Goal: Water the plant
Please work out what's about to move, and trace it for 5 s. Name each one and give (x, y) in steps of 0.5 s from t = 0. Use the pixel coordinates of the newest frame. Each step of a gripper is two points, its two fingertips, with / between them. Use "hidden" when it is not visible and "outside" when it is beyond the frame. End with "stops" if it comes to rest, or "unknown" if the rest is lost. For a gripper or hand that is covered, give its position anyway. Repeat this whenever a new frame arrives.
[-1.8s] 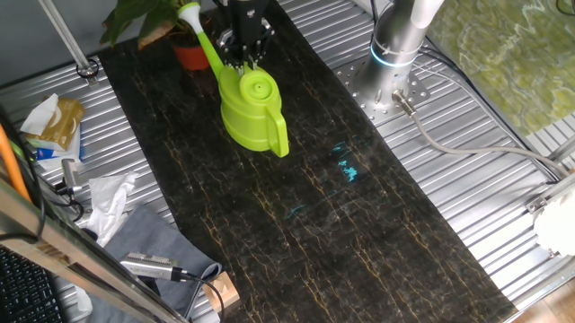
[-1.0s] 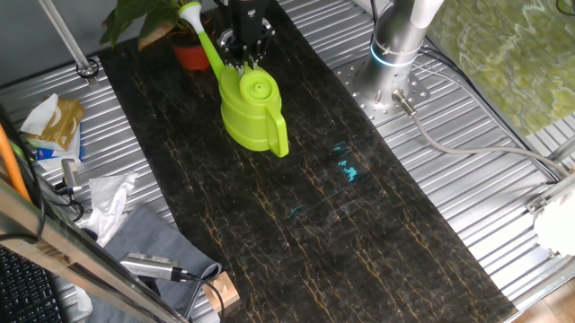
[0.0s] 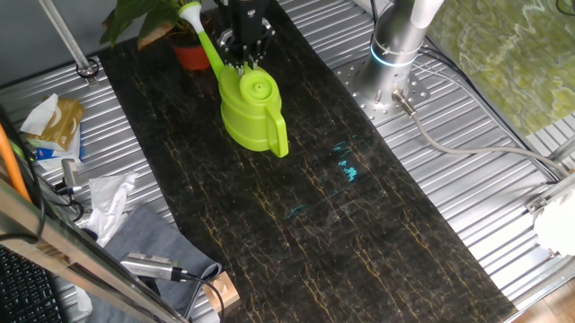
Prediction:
green watering can: (246, 100) (246, 100) (246, 100) (246, 100) (244, 101) (242, 102) (241, 103) (239, 104) (237, 103) stops
gripper: (248, 72)/(242, 75) (248, 73)/(241, 75) (248, 72)/(242, 75) (249, 72)/(242, 75) (247, 74)/(241, 76) (246, 74)/(240, 77) (245, 75)/(238, 78) (242, 76)/(235, 78) (239, 75)/(232, 78) (235, 73)/(228, 76) (234, 73)/(228, 75)

